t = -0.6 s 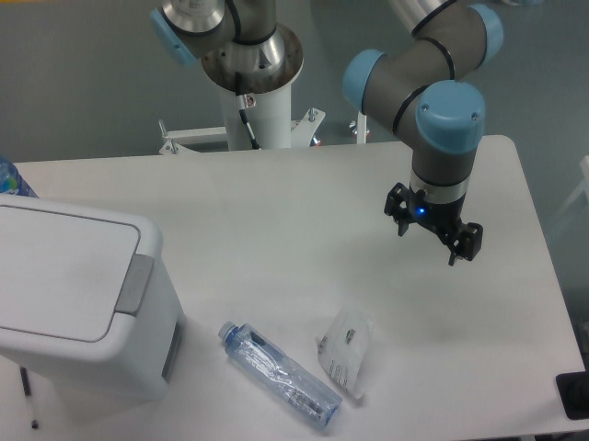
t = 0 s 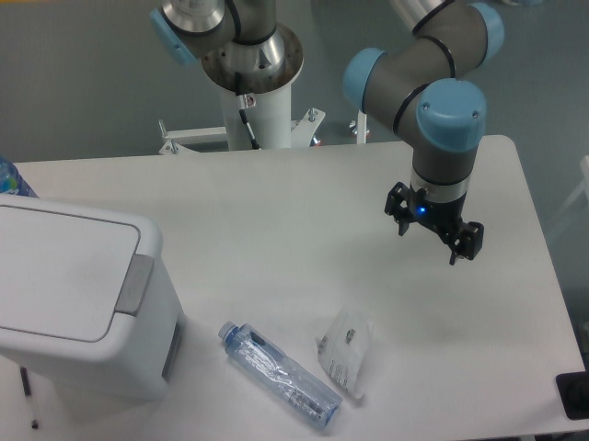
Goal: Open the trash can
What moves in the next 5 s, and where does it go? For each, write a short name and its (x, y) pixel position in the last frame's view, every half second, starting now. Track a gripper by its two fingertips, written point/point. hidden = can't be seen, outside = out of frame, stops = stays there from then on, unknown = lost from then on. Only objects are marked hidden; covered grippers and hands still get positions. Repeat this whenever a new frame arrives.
gripper: (454, 257)/(407, 230) (445, 260)/(397, 237) (444, 266)/(390, 249) (405, 288)/(340, 279) (329, 310)/(257, 300) (245, 316)/(173, 299) (238, 312)/(168, 297) (205, 305)/(132, 287) (207, 308)/(135, 291) stops

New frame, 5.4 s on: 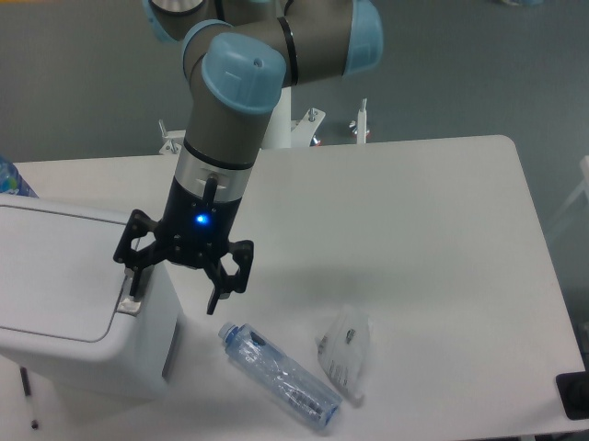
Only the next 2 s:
gripper: (209, 307)/(139, 291) (209, 308)/(139, 291) (209, 308)/(139, 291) (217, 307)/(147, 291) (315, 301)/(246, 289)

